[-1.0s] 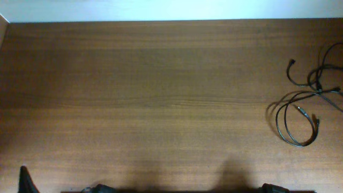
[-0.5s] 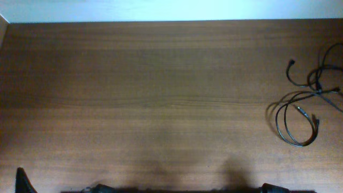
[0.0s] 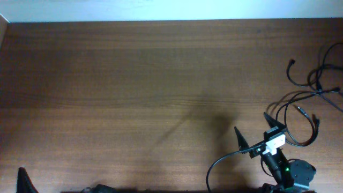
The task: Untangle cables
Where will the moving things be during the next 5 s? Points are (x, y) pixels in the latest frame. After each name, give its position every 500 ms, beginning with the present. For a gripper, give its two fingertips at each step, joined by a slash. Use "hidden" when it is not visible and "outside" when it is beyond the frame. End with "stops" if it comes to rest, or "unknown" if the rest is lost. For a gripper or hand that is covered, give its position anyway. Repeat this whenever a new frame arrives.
robot's left gripper: outside/(25, 164) outside/(24, 163) outside/(24, 163) (72, 105)/(113, 109) (94, 114)/(124, 116) (92, 118)/(121, 118) stops
robot's right gripper: (238, 126)/(264, 113) (233, 130)/(259, 114) (218, 140)/(239, 119) (218, 140)/(239, 119) (218, 140)/(239, 119) (218, 140)/(239, 119) (264, 114)/(295, 119) (277, 114)/(307, 126) stops

